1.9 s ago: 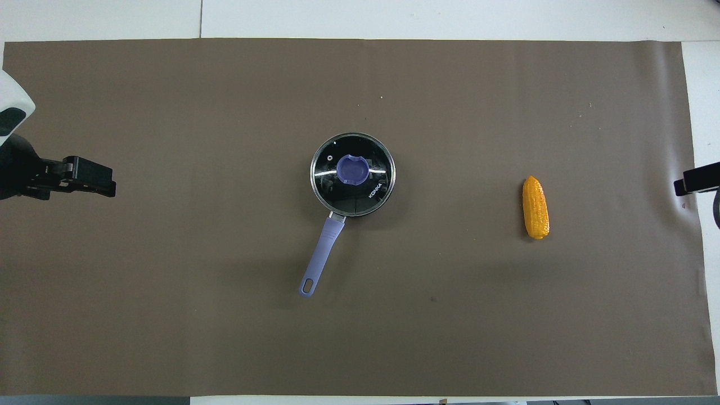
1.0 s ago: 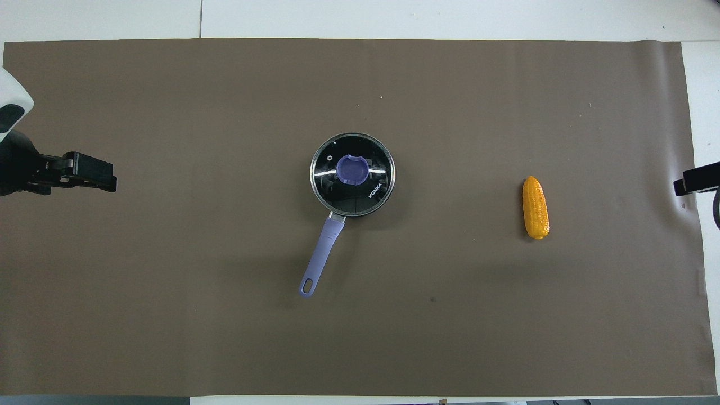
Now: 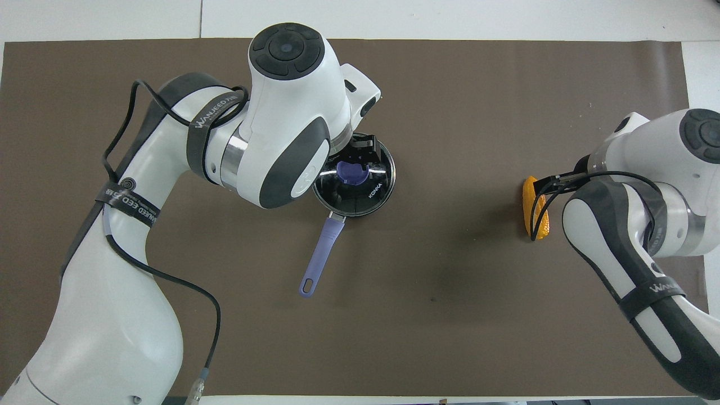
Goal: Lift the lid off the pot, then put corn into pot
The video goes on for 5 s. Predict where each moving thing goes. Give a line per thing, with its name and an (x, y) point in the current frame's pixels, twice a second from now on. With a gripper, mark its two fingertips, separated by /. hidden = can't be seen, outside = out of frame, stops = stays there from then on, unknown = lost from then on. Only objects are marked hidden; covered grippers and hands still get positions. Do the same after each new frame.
glass lid with purple knob: (352, 174) (352, 174) (352, 174) (352, 174) (352, 174) (352, 174) (352, 174) (352, 174) (352, 176) (351, 181) (287, 162)
yellow corn cob: (536, 208) (536, 208) (535, 208) (538, 202) (549, 182) (548, 174) (547, 169) (550, 170) (549, 167) (549, 165) (510, 156)
robot's left gripper: (361, 162)/(314, 164) (372, 162)/(326, 163) (372, 157)/(328, 158) (373, 160)/(328, 160) (371, 161)/(330, 161) (369, 161)/(333, 161) (368, 163)/(336, 163) (368, 164)/(338, 163) (368, 164)/(338, 164) (366, 167)/(334, 167) (308, 147)/(274, 148)
robot's right gripper: (581, 184)/(540, 191) (558, 200)/(519, 207) (550, 206)/(521, 211) (544, 204)/(528, 208) (560, 182)/(542, 185) (550, 172)/(531, 175) (551, 171)/(533, 174) (555, 173)/(537, 175) (555, 168)/(536, 171) (555, 167)/(536, 170) (522, 159)/(502, 160)

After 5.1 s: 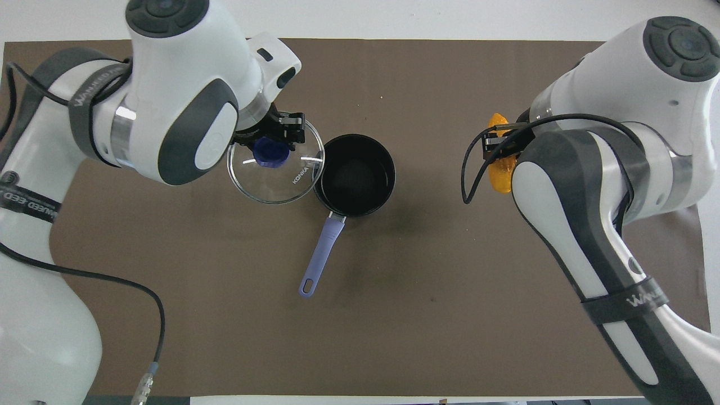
glass lid with purple knob: (276, 159) (184, 150) (135, 169) (143, 182) (145, 191) stops
yellow corn cob: (503, 154) (426, 149) hidden (351, 178) (354, 179) (347, 179) stops
robot's left gripper: (292, 143)/(258, 144) (177, 132)/(145, 131) (140, 161)/(111, 159) (150, 177)/(122, 175) (150, 182)/(123, 180) (143, 182)/(115, 186) (143, 177)/(112, 188) (139, 166)/(98, 178) (126, 145)/(77, 154) (113, 186)/(56, 191) (102, 192)/(41, 195)
robot's right gripper: (512, 157)/(492, 158) (404, 162)/(385, 160) (371, 169)/(353, 168) (365, 176)/(343, 175) (454, 135)/(405, 129) (644, 144)/(582, 136) outside/(680, 174) stops

